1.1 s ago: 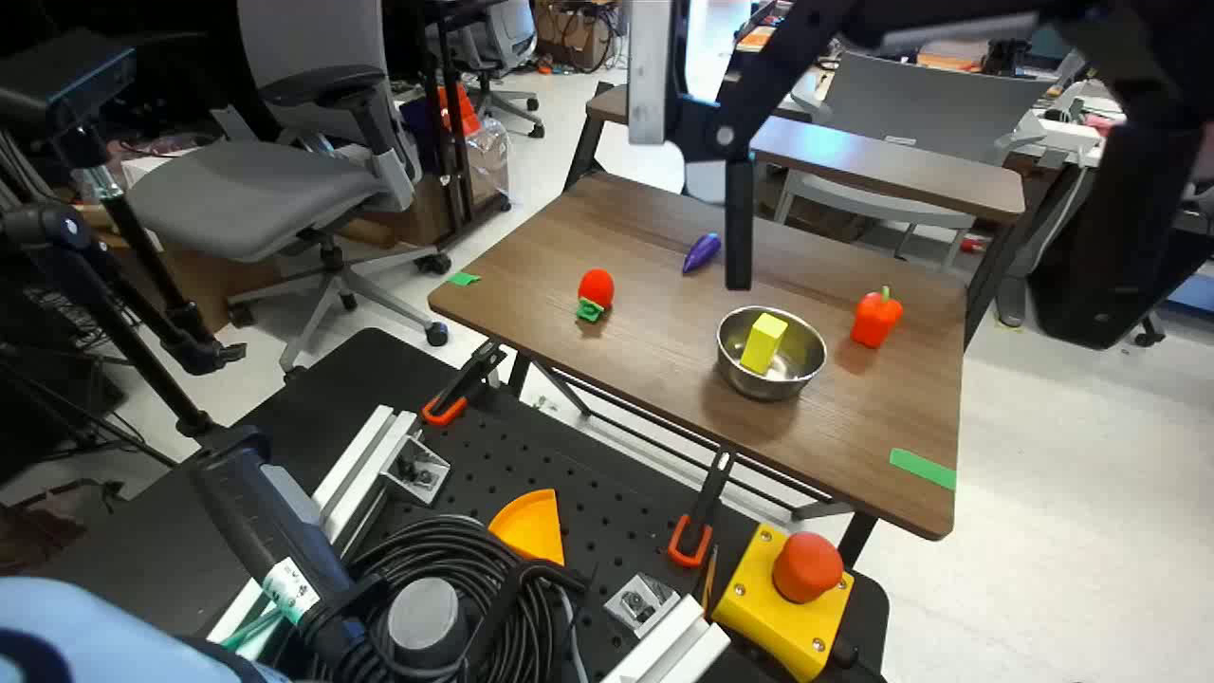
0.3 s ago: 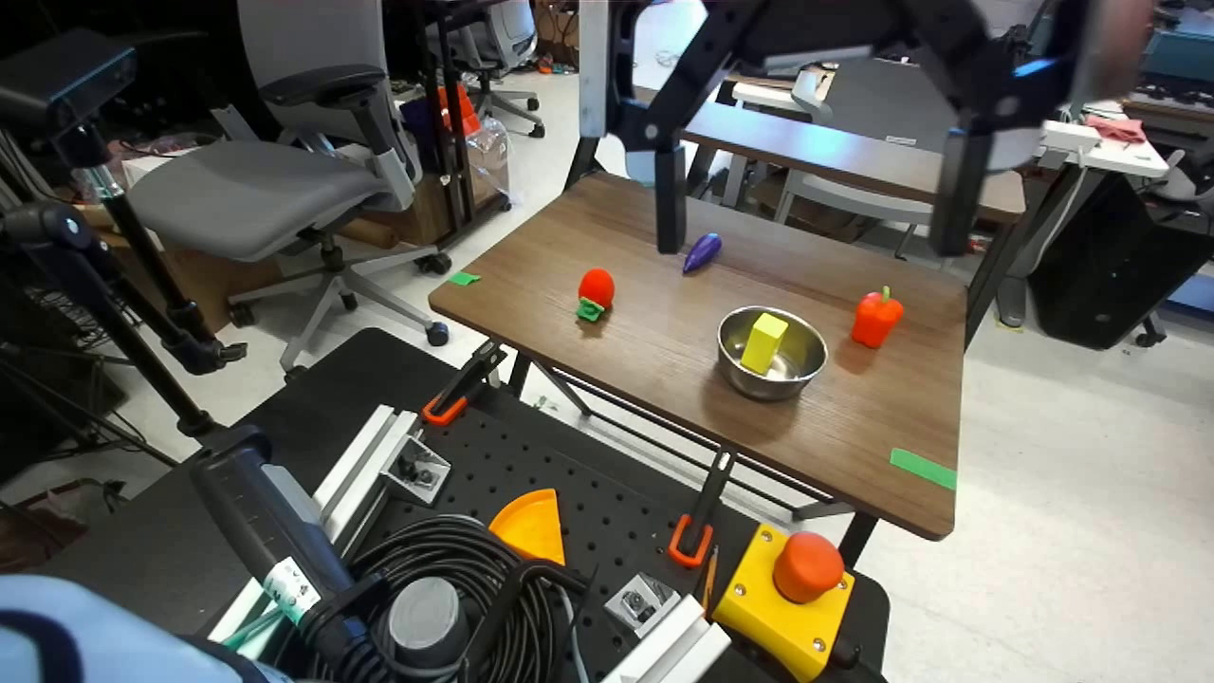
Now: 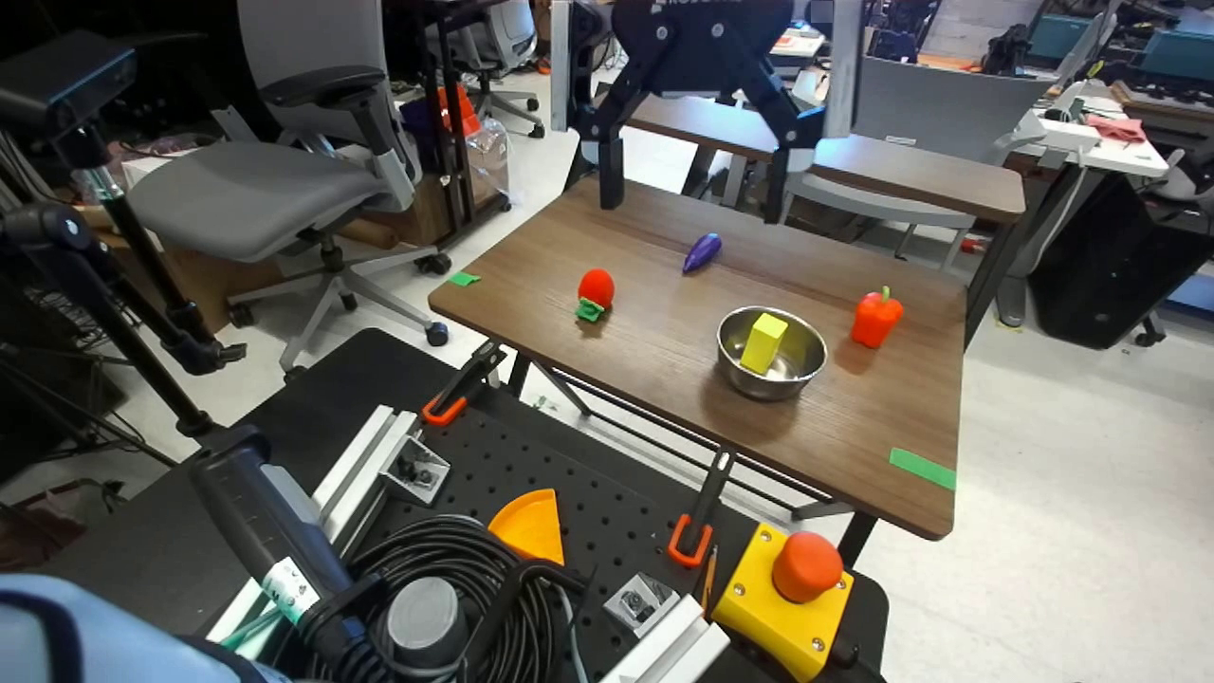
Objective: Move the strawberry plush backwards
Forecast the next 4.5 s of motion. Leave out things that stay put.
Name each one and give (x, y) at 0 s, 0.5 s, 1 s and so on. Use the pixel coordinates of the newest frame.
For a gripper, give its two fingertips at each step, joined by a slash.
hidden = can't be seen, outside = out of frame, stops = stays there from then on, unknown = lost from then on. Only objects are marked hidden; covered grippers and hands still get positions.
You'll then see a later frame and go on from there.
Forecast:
red strawberry plush: (594, 294) (594, 294) (594, 294) (594, 294) (589, 290) (587, 260) (608, 194) (621, 166) (606, 187) (591, 208)
gripper: (771, 216)/(625, 205) (706, 228)/(621, 203) (643, 251)/(579, 226) (621, 275)/(566, 251) (614, 300)/(578, 284) (597, 277)/(587, 273) (623, 192)/(616, 188) (639, 174)/(633, 171) (616, 212)/(610, 209) (610, 218)/(589, 207)

